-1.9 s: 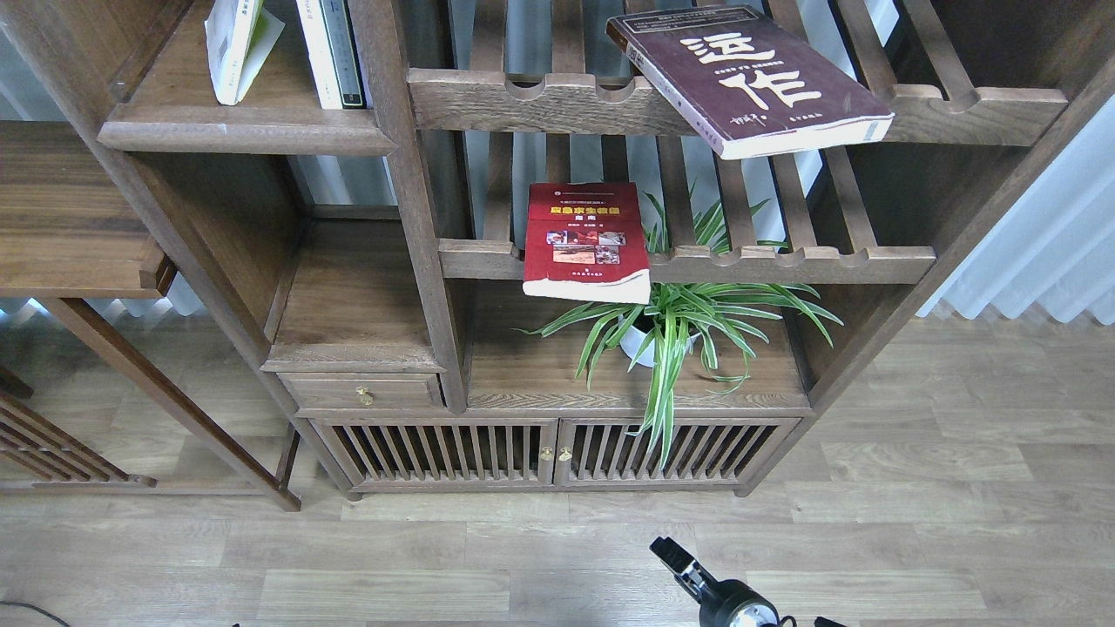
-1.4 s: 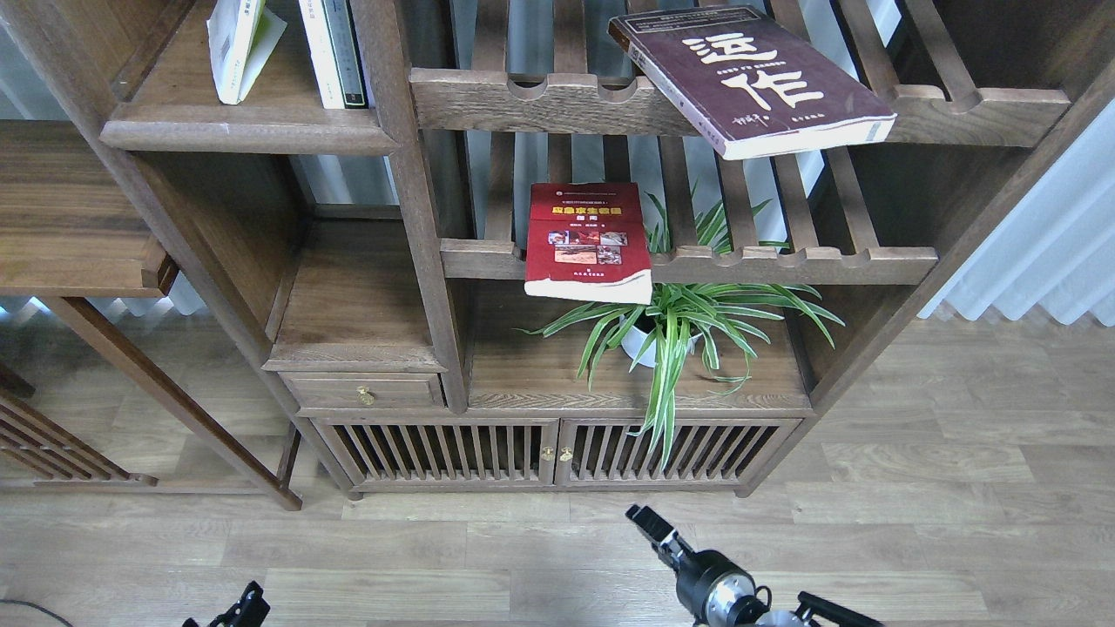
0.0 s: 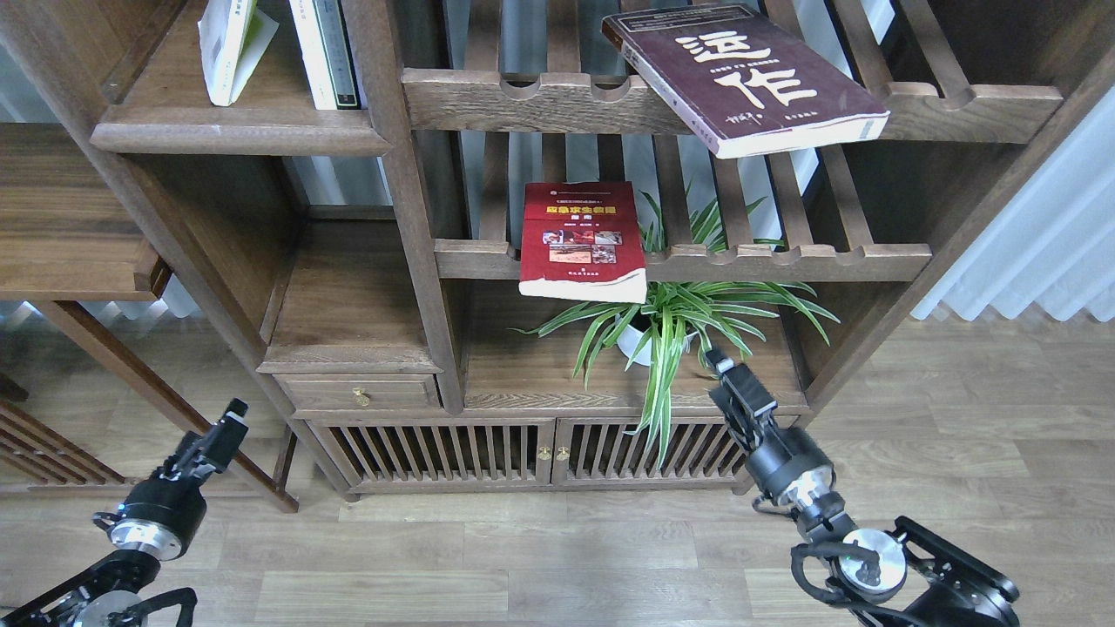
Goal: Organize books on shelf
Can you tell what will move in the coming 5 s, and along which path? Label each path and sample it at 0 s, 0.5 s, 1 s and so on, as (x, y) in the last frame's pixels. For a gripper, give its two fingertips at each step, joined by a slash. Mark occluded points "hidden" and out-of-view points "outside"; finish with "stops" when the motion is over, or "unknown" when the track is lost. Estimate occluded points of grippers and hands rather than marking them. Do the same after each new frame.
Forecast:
maroon book with white characters: (746, 75) (746, 75) (746, 75) (746, 75) (746, 75) (746, 75) (746, 75) (758, 61) (790, 160) (838, 325) (781, 455)
robot's left gripper: (182, 398)/(242, 437) (170, 410)/(231, 449) (166, 416)/(227, 455) (168, 412)/(228, 451) (164, 416)/(224, 455) (156, 418)/(218, 455) (138, 435)/(203, 470) (132, 436)/(198, 471) (139, 432)/(205, 466) (159, 430)/(223, 464) (202, 436)/(260, 475)
robot's right gripper: (747, 338)/(684, 372) (821, 290)/(748, 328) (876, 213)/(794, 262) (842, 156)/(762, 218) (816, 115)/(734, 176) (816, 91)/(736, 149) (781, 85)/(756, 98) (791, 86)/(788, 88) (817, 261)/(814, 262) (869, 363)/(866, 364) (806, 478)/(803, 479)

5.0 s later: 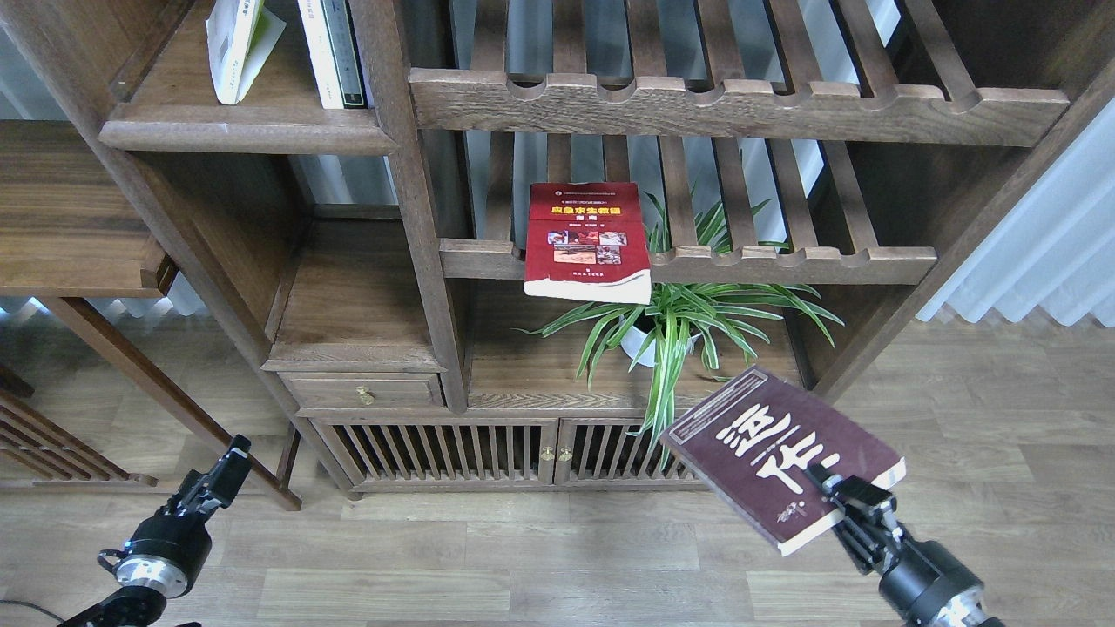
maroon book with white characters: (780, 456) (704, 448) (628, 440) (578, 433) (554, 415) (524, 427) (527, 448) (506, 443) (447, 434) (382, 433) (316, 380)
robot's left gripper: (203, 436)/(260, 475) (250, 405)/(308, 444) (325, 335)/(395, 366) (355, 353)/(424, 387) (383, 386)/(454, 418) (428, 404)/(493, 427) (483, 420)/(496, 425) (469, 409)/(471, 410) (395, 366)/(397, 367) (342, 367)/(345, 370) (273, 303)/(275, 305)
robot's right gripper: (806, 478)/(803, 479) (726, 463)/(723, 465) (656, 455)/(654, 457) (621, 448)/(619, 450) (589, 433)/(587, 434) (560, 451)/(557, 453) (554, 477)/(551, 479) (575, 481)/(542, 500) (630, 471)/(570, 507) (669, 422)/(610, 457) (677, 423)/(618, 458)

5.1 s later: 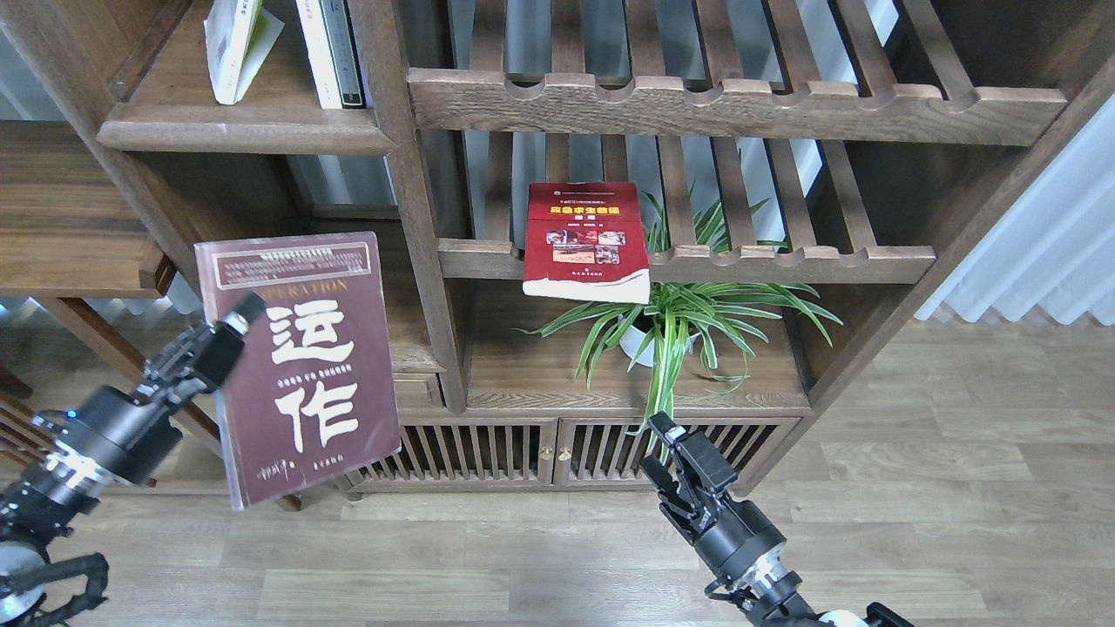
maroon book with white characters: (301, 366) (248, 229) (187, 97) (142, 20) (102, 1) (96, 5) hidden hidden hidden hidden (213, 6)
robot's left gripper: (250, 277)/(252, 280) (189, 162)/(193, 165) outside outside outside outside outside outside outside outside outside
robot's right gripper: (677, 419)/(617, 454) (674, 408)/(615, 443) (676, 407)/(618, 442) (673, 402)/(614, 437) (675, 400)/(617, 435) (674, 400)/(616, 434) (672, 400)/(613, 435) (667, 400)/(608, 434) (662, 393)/(603, 427) stops

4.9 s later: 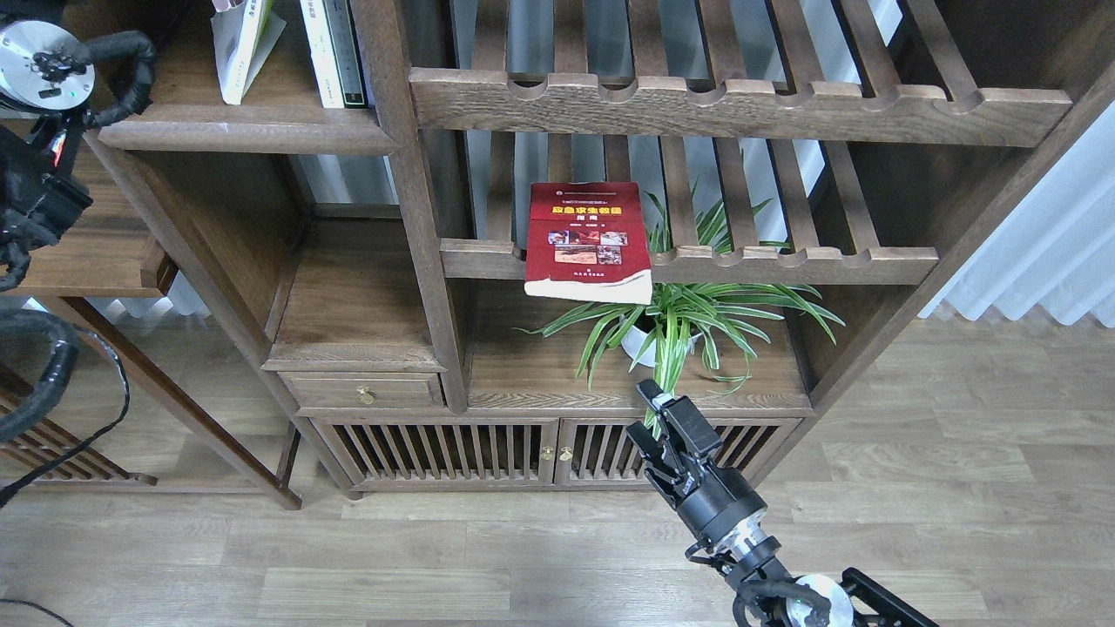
maroon book with white characters: (216, 2) (200, 23) (195, 35) stops
robot's left gripper: outside outside outside outside (122, 183)/(220, 241) outside/(62, 348) outside/(63, 344) outside/(65, 334) outside/(45, 321) outside/(47, 294) outside/(53, 293)
robot's right gripper: (665, 388)/(605, 421) (665, 388)/(605, 421) (665, 389)/(605, 421) (649, 393)/(589, 424) (629, 390)/(568, 422) (609, 356)/(546, 389) (620, 353)/(558, 384) (612, 335)/(549, 367) (607, 313)/(546, 348) (614, 278)/(556, 313) (629, 277)/(583, 300)

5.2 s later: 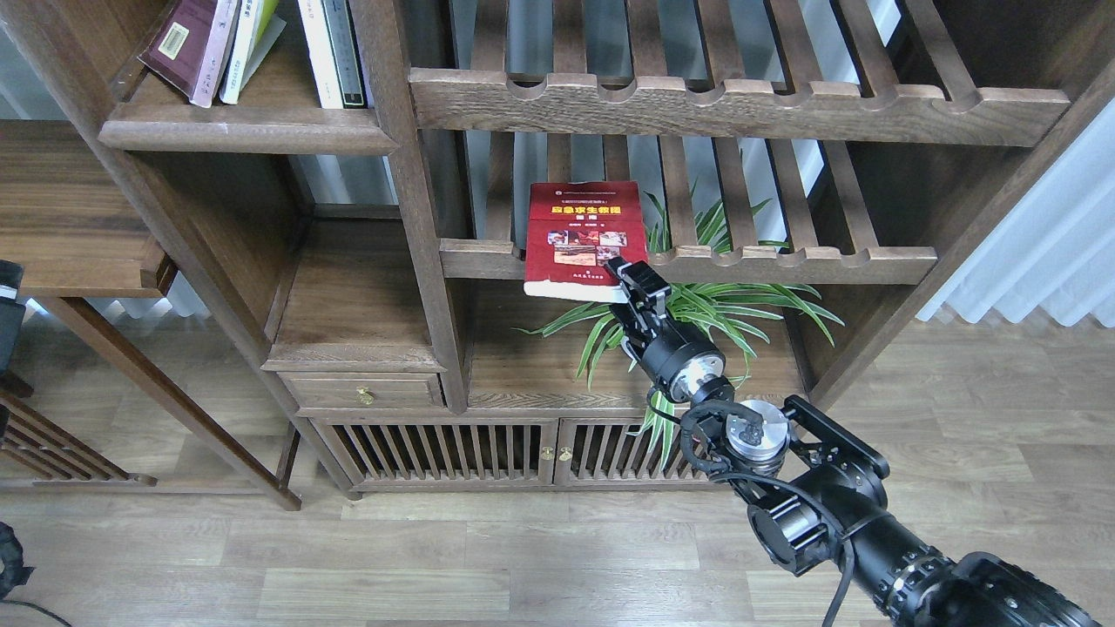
red book with yellow title: (585, 240) (580, 233) (536, 258) (519, 388) (481, 453) (460, 463) (465, 471) (436, 469) (379, 465) (277, 414) (101, 219)
robot's left gripper: outside/(53, 291) outside/(46, 288) outside/(75, 308) (167, 326)/(255, 352) (282, 353)/(359, 370) (362, 389)/(434, 413) (428, 423)/(448, 432) (446, 434)/(449, 436) (390, 427)/(392, 429) (199, 323)/(202, 324) outside
robot's right gripper: (627, 278)/(595, 292) (603, 257)/(600, 259) (562, 281)/(559, 282) (581, 425)/(578, 427) (519, 471)/(515, 474) (500, 481)/(496, 485) (497, 490)/(493, 494) (497, 498)/(493, 502) (534, 484)/(479, 550) (564, 467)/(509, 526) (559, 465)/(505, 525)

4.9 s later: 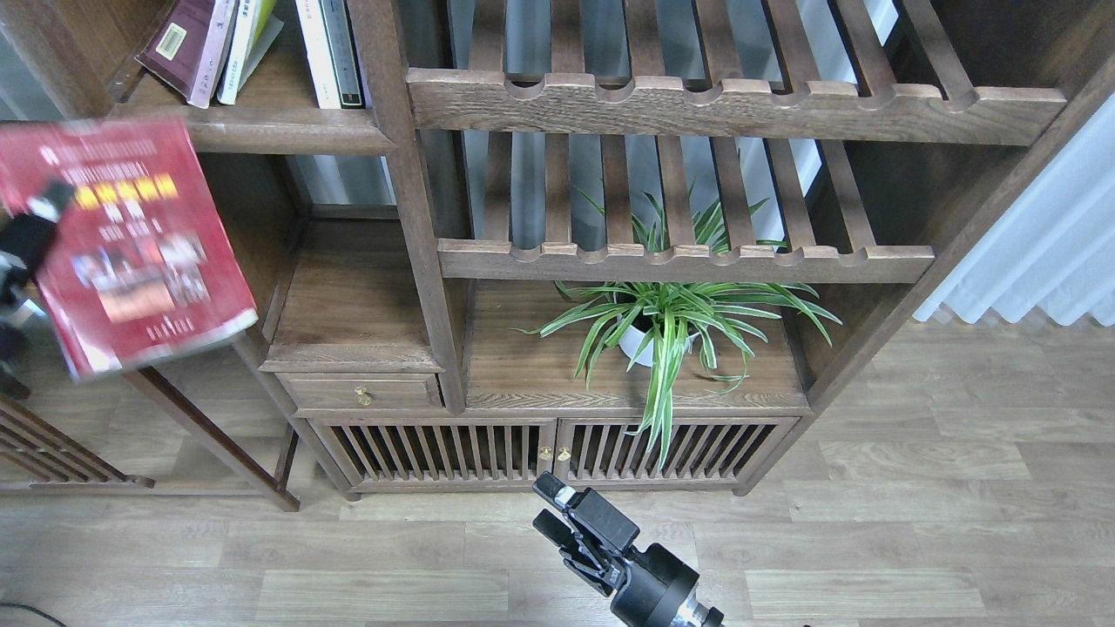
red book with yellow title: (115, 246) (16, 55) (15, 4) (38, 4) hidden hidden hidden (157, 4) (160, 12) (167, 26) (175, 40)
robot's left gripper: (27, 105)/(30, 106) outside outside outside outside outside outside outside outside outside outside
robot's right gripper: (559, 467)/(505, 526) (559, 469)/(505, 527) (551, 468)/(497, 527) (550, 468)/(496, 528) (553, 467)/(499, 526) (553, 466)/(499, 525) (554, 462)/(500, 520) (552, 444)/(499, 502) (559, 445)/(506, 501) stops

